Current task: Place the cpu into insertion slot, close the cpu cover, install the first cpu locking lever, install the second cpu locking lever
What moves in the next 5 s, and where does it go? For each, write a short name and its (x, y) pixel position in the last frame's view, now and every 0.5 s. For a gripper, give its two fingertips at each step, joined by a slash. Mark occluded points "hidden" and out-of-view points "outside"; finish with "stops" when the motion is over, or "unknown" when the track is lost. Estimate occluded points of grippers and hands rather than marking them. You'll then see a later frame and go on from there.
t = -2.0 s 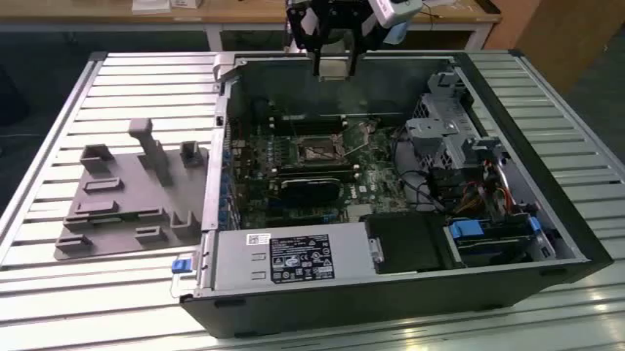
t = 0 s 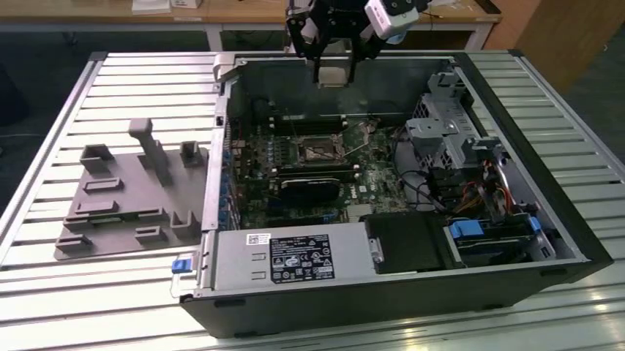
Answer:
silver CPU chip: (332, 76) (331, 82) (331, 86) (331, 90) (330, 93) (329, 97) (329, 100) (329, 103) (329, 106) stops
gripper: (345, 85)/(317, 85) (344, 90)/(317, 90) (343, 95)/(316, 95) (343, 99)/(316, 99) (342, 102)/(315, 102) (341, 105)/(315, 105) (341, 108)/(315, 106) (341, 111)/(315, 108) (342, 115)/(316, 110) (342, 117)/(317, 111) (342, 120)/(318, 112)

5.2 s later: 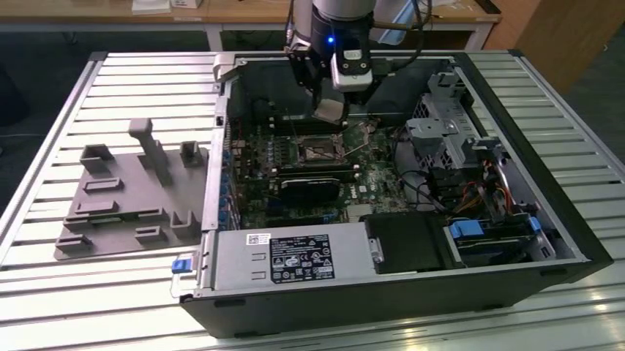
silver CPU chip: (329, 110) (329, 112) (329, 115) (328, 117) (327, 119) (326, 120) (324, 122) (322, 123) (322, 125) stops
gripper: (342, 121)/(318, 113) (342, 123)/(319, 114) (342, 126)/(320, 115) (342, 129)/(321, 117) (341, 131)/(321, 119) (338, 133)/(320, 120) (335, 135)/(317, 121) (333, 136)/(316, 122) (333, 139)/(317, 124) (332, 141)/(319, 126) (332, 144)/(320, 127)

